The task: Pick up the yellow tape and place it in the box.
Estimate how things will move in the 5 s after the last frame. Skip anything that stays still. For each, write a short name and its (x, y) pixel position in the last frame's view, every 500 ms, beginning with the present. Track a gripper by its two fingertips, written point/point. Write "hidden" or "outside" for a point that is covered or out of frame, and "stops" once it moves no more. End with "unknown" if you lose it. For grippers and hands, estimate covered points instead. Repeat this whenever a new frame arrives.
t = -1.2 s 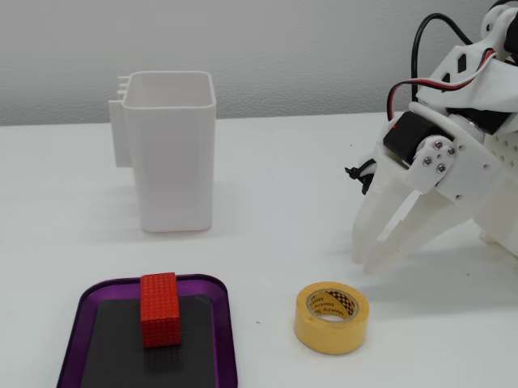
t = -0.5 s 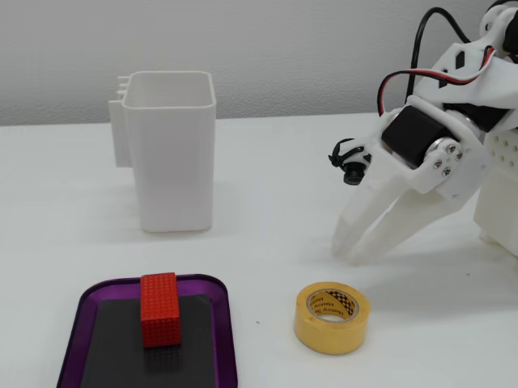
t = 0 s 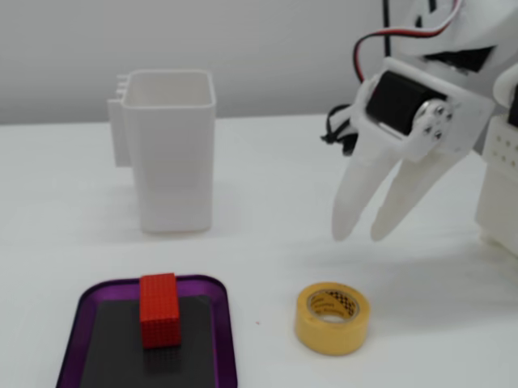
yellow tape roll: (332, 318) (332, 318) (332, 318) (333, 317) (336, 307) (302, 283) (204, 317) (148, 336) (154, 346) (155, 364) (155, 364)
gripper: (369, 204)/(352, 190) (366, 237)/(347, 224) (372, 264)/(349, 248) (379, 280)/(356, 264) (366, 277)/(348, 263) (310, 219)/(310, 219) (194, 282)/(194, 281) (187, 309)/(187, 308) (215, 311)/(210, 305) (208, 172)/(196, 159) (325, 57)/(315, 49)

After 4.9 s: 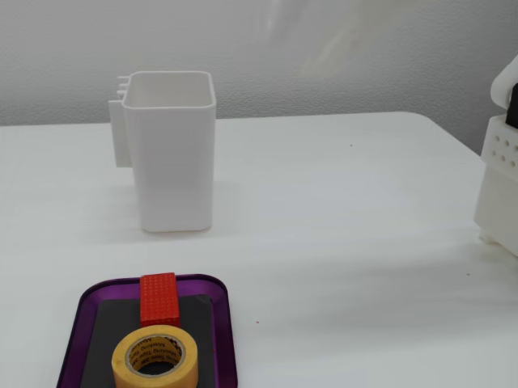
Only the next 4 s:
gripper: (304, 48)/(293, 40) (349, 133)/(344, 123) (369, 199)/(364, 188) (380, 208)/(380, 208) stops

